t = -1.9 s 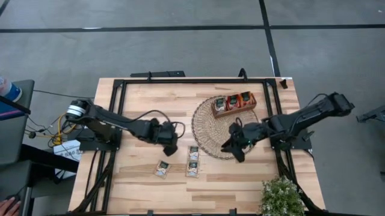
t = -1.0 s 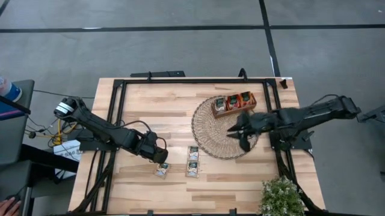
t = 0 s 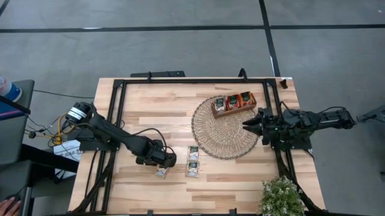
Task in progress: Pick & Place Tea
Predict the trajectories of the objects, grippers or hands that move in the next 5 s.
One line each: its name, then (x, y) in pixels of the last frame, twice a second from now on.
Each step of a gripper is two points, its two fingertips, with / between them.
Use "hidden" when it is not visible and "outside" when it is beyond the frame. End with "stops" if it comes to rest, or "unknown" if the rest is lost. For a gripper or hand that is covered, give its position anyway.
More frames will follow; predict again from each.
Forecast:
beige tea packet: (162, 169) (162, 169) (161, 170) (160, 172) (160, 173) (166, 168) (173, 166) (196, 143) (208, 133) (211, 132) (211, 132)
robot's left gripper: (159, 164)/(166, 165) (157, 167)/(167, 168) (156, 169)/(166, 171) (155, 170)/(163, 172) (157, 169)/(161, 170) (160, 165)/(162, 165) (170, 159)/(171, 160) (194, 141)/(195, 142) (210, 129)/(211, 130) stops
robot's right gripper: (243, 127)/(242, 124) (242, 128)/(242, 124) (242, 128)/(242, 124) (242, 127)/(242, 124) (242, 127)/(242, 123) (242, 127)/(242, 123) (242, 127)/(242, 124) (239, 140)/(237, 136) (233, 132)/(229, 128) (224, 130)/(221, 127) (216, 133)/(214, 130)

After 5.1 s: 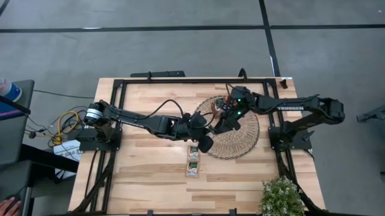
beige tea packet: (211, 132) (211, 132) (211, 133) (212, 133) (215, 126) (219, 113) hidden (220, 105) stops
robot's left gripper: (209, 131)/(210, 132) (209, 131)/(210, 132) (209, 131)/(210, 132) (209, 132)/(211, 134) (202, 128)/(207, 134) (189, 128)/(194, 134) (189, 130)/(194, 135) stops
robot's right gripper: (215, 134)/(213, 131) (214, 134)/(213, 132) (213, 133)/(213, 133) (215, 134)/(215, 134) (222, 127)/(222, 127) (231, 106)/(231, 106) (226, 106)/(226, 106) (226, 106)/(226, 106) (226, 108)/(226, 107) (226, 107)/(225, 102) (230, 105)/(230, 100)

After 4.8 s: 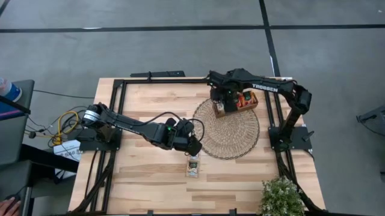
robot's left gripper: (189, 130)/(195, 136) (188, 134)/(194, 139) (193, 136)/(198, 141) (199, 135)/(204, 141) (201, 134)/(207, 140) (194, 142)/(201, 146) (189, 152)/(196, 153) (188, 151)/(195, 153) (187, 150)/(197, 153) (188, 151)/(200, 154) (188, 155)/(200, 158)
robot's right gripper: (224, 100)/(223, 95) (237, 118)/(236, 113) (255, 127)/(254, 123) (253, 135)/(253, 131) (259, 127)/(258, 123) (263, 124)/(262, 120) stops

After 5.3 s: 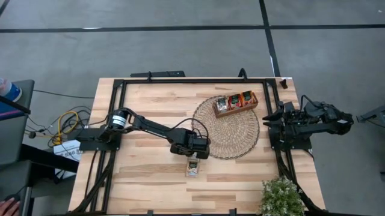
beige tea packet: (193, 153) (193, 154) (193, 154) (192, 154) (189, 149) (185, 143) stops
robot's left gripper: (188, 155)/(198, 157) (188, 155)/(197, 158) (187, 156)/(194, 158) (184, 152)/(191, 155) (179, 144)/(185, 147) (180, 143)/(187, 145) (182, 143)/(189, 145) (186, 143)/(193, 146) (184, 143)/(196, 149) (182, 142)/(195, 147) (180, 142)/(194, 146)

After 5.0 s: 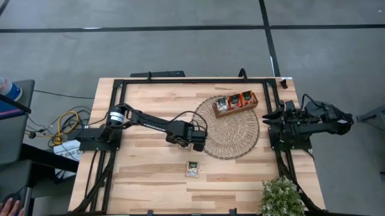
beige tea packet: (185, 143) (185, 143) (185, 143) (185, 143) (185, 143) hidden hidden hidden (169, 135) stops
robot's left gripper: (180, 142)/(194, 146) (180, 143)/(193, 148) (180, 144)/(192, 147) (182, 144)/(189, 146) (182, 141)/(190, 144) (183, 140)/(190, 142) (185, 137)/(192, 140) (195, 133)/(201, 137) (171, 130)/(179, 129) (169, 127)/(177, 125) (161, 129)/(174, 123)
robot's right gripper: (263, 121)/(262, 118) (263, 121)/(262, 117) (263, 121)/(262, 117) (263, 121)/(262, 117) (262, 119)/(262, 116) (263, 117)/(262, 114) (263, 117)/(262, 114) (253, 129)/(252, 126) (246, 126)/(246, 123) (246, 125)/(246, 122) (247, 128)/(246, 125)

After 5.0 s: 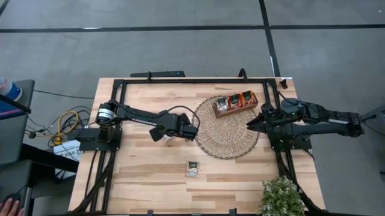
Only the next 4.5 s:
robot's left gripper: (161, 129)/(174, 123) (161, 134)/(173, 127) (161, 141)/(172, 133) (160, 139)/(172, 132) (161, 139)/(172, 132) (161, 138)/(172, 132) (162, 140)/(173, 133) (165, 139)/(172, 135) (166, 137)/(171, 133) (169, 131)/(175, 129)

